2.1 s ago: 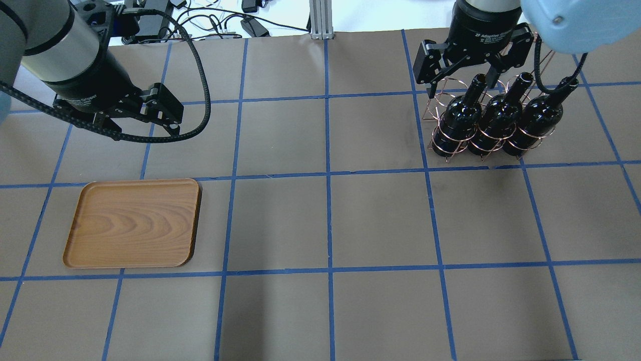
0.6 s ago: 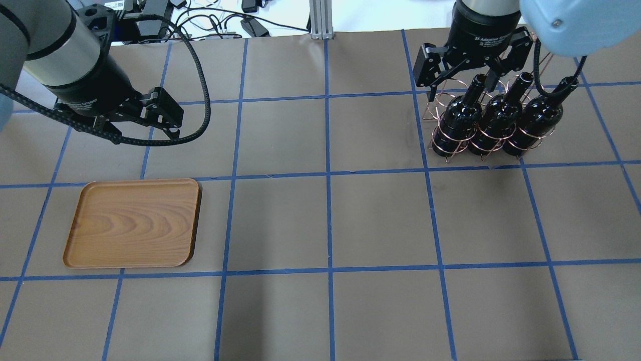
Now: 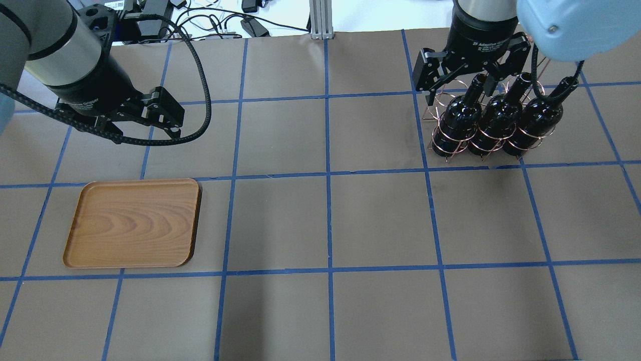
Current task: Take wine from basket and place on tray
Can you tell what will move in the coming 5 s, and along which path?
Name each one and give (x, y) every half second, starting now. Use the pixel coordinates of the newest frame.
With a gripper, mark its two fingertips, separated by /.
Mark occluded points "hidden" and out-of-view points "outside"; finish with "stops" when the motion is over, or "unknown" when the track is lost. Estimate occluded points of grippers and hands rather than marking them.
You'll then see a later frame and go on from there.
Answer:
dark wine bottle: (499, 119) (499, 119) (499, 119) (499, 119) (499, 119) (499, 119) (499, 119) (499, 119) (499, 119) (499, 119) (504, 106)
robot's right gripper: (431, 101)/(484, 93) (432, 101)/(485, 93) (440, 102)/(494, 95) (463, 101)/(517, 94) (489, 102)/(540, 94) (503, 100)/(551, 92) (506, 94)/(548, 87) (503, 94)/(538, 88) (506, 92)/(530, 88) (507, 89)/(524, 86) (512, 77)/(528, 74)

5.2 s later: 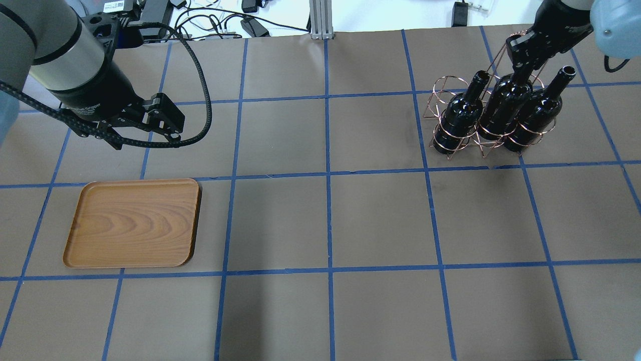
dark wine bottle: (506, 100) (510, 79) (483, 86) (398, 141) hidden hidden hidden hidden hidden hidden hidden
robot's left gripper: (123, 144)/(176, 142) (123, 144)/(176, 142) (120, 142)/(174, 140) (106, 142)/(161, 140) (58, 144)/(118, 142) (45, 145)/(106, 142) (44, 145)/(104, 142) (44, 148)/(104, 144) (48, 152)/(108, 148) (53, 150)/(112, 146) (104, 148)/(159, 148)
robot's right gripper: (517, 69)/(533, 65) (529, 40)/(547, 34) (500, 44)/(522, 37) (400, 100)/(422, 98) (318, 161)/(338, 162) (262, 183)/(279, 185) (257, 188)/(273, 191) (259, 190)/(275, 193) (246, 186)/(286, 194) (253, 157)/(301, 164) (324, 124)/(374, 124)

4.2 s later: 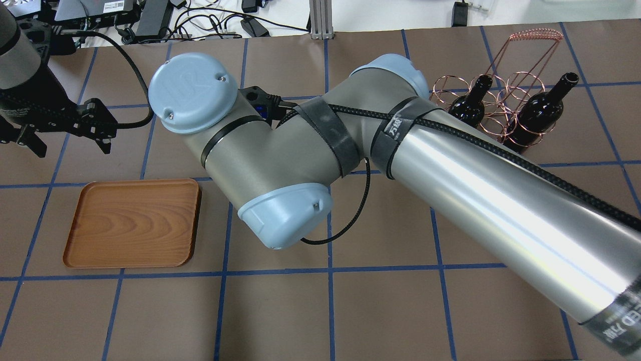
dark wine bottle: hidden hidden hidden (273, 211) (273, 211) (273, 211) (273, 211) (273, 211) (273, 212) (257, 200) (187, 167)
robot's left gripper: (47, 152)/(106, 148) (68, 149)/(125, 145) (129, 151)/(183, 154) (174, 164)/(225, 168) (212, 175)/(261, 178) (233, 179)/(279, 179) (240, 183)/(279, 184) (244, 189)/(276, 190) (254, 193)/(270, 194) (238, 178)/(254, 179) (160, 142)/(178, 142)
robot's right gripper: (241, 178)/(287, 187) (274, 142)/(323, 148) (361, 113)/(413, 108) (431, 100)/(484, 89) (455, 98)/(508, 86) (455, 101)/(506, 87) (442, 100)/(493, 89) (438, 100)/(489, 89) (443, 99)/(494, 87) stops

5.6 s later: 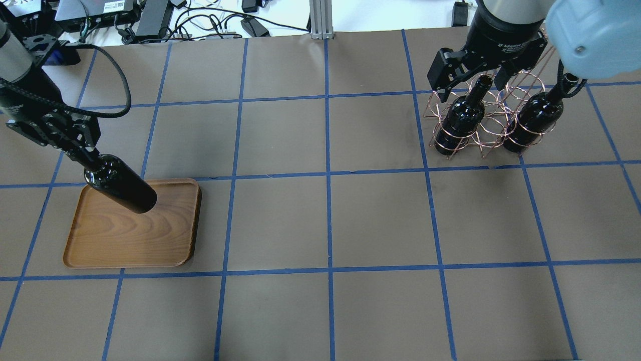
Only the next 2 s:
dark wine bottle: (118, 183) (108, 200) (107, 204) stops
robot's left gripper: (79, 155)/(96, 155) (66, 178)/(82, 177) (65, 181)/(81, 180) (38, 165)/(84, 162) (62, 137)/(113, 132)

